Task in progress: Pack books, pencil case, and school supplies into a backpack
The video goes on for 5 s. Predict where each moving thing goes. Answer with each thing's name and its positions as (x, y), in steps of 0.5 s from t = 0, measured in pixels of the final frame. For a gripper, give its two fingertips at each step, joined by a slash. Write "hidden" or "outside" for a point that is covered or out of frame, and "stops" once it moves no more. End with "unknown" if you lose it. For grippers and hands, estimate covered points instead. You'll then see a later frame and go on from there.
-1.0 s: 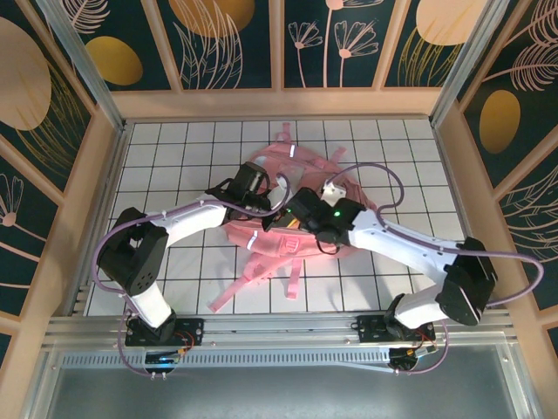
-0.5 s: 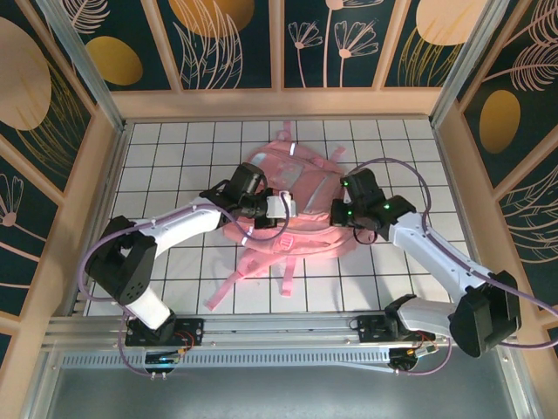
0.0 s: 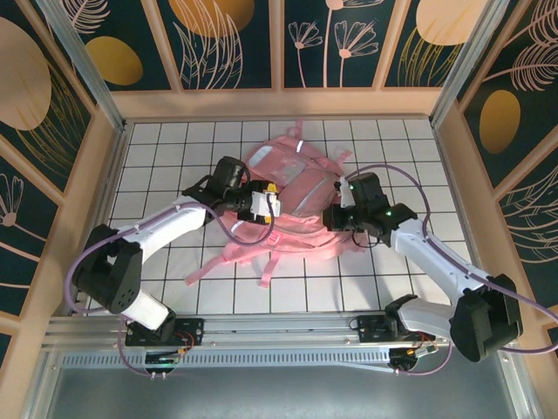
pink backpack: (289, 201) (284, 206) (280, 207) (275, 211) (264, 217) (261, 221) (259, 220) (252, 217) (256, 221) stops
robot's left gripper: (277, 193)/(274, 215) (298, 208)/(295, 238) (298, 222)/(298, 223) (275, 230)/(275, 232) (288, 208)/(292, 240) (279, 225)/(283, 235) (277, 228)/(277, 229) (270, 227)/(269, 228) (270, 193)/(278, 229) (164, 185)/(197, 190) (157, 199)/(189, 198)
robot's right gripper: (324, 217)/(324, 217) (299, 231)/(299, 231) (315, 219)/(315, 219) (331, 209)/(331, 209) (300, 227)/(300, 227) (298, 228)/(298, 228) (304, 212)/(304, 212) (299, 209)/(300, 208) (331, 203)/(346, 202) (380, 182)/(411, 188) (374, 199)/(405, 201)

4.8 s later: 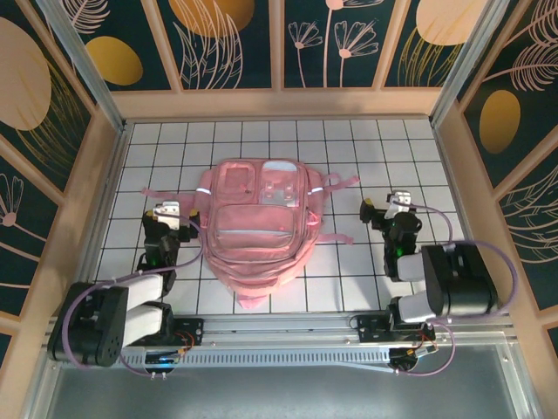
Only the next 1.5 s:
robot's left gripper: (160, 209)/(191, 209) (155, 193)/(186, 190) (152, 191)/(183, 187) (151, 191)/(182, 187)
robot's right gripper: (371, 200)/(401, 201) (383, 187)/(413, 192) stops

